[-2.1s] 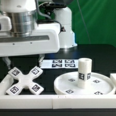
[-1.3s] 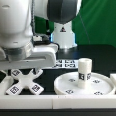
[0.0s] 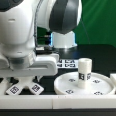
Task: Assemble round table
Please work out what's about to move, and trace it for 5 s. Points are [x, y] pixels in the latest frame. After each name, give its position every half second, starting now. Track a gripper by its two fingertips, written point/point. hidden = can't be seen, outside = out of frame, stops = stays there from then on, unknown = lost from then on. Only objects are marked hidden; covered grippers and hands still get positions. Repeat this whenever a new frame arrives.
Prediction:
white cross-shaped table base: [26, 81] [25, 81] [25, 81] [40, 52] [36, 56] [54, 53] [71, 50] [89, 48] [88, 51] [86, 53] [85, 56]
gripper: [14, 81]/[35, 80] [15, 82]/[35, 81] [18, 82]/[32, 82] [32, 55]/[46, 55] [29, 56]/[45, 57] [51, 48]/[66, 48] [68, 44]/[83, 45] [82, 47]/[96, 47] [80, 50]/[94, 50] [79, 51]/[93, 52] [78, 57]/[92, 57]

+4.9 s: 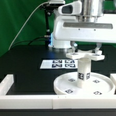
gripper: [78, 56]/[91, 56] [78, 57]/[92, 58] [78, 57]/[91, 58] [79, 57]/[90, 58] [83, 56]/[87, 59] [85, 57]/[85, 59] [82, 47]/[92, 49] [77, 49]/[95, 49] [74, 51]/[95, 51] [77, 55]/[98, 55] [76, 56]/[97, 56]

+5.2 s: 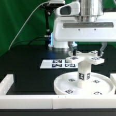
gripper: [76, 55]/[97, 55] [75, 58]/[95, 58] [78, 58]/[92, 59] [81, 57]/[90, 60] [84, 57]/[87, 60] [83, 50]/[90, 55] [79, 51]/[97, 52] [77, 52]/[98, 51] [76, 54]/[96, 53] [76, 57]/[96, 57] [78, 58]/[92, 58]

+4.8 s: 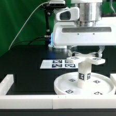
gripper: [75, 58]/[95, 58] [79, 58]/[92, 59] [82, 58]/[90, 61] [84, 58]/[87, 61] [83, 49]/[90, 53] [78, 51]/[96, 52] [75, 54]/[96, 53] [74, 57]/[94, 55] [71, 57]/[91, 56] [78, 58]/[99, 57] [75, 60]/[95, 59]

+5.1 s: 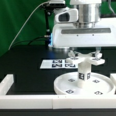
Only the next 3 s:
gripper: [77, 60]/[93, 60] [79, 59]/[92, 60] [82, 58]/[90, 62] [84, 58]/[87, 62] [87, 58]/[84, 62] [88, 58]/[83, 62] [90, 54]/[84, 58]

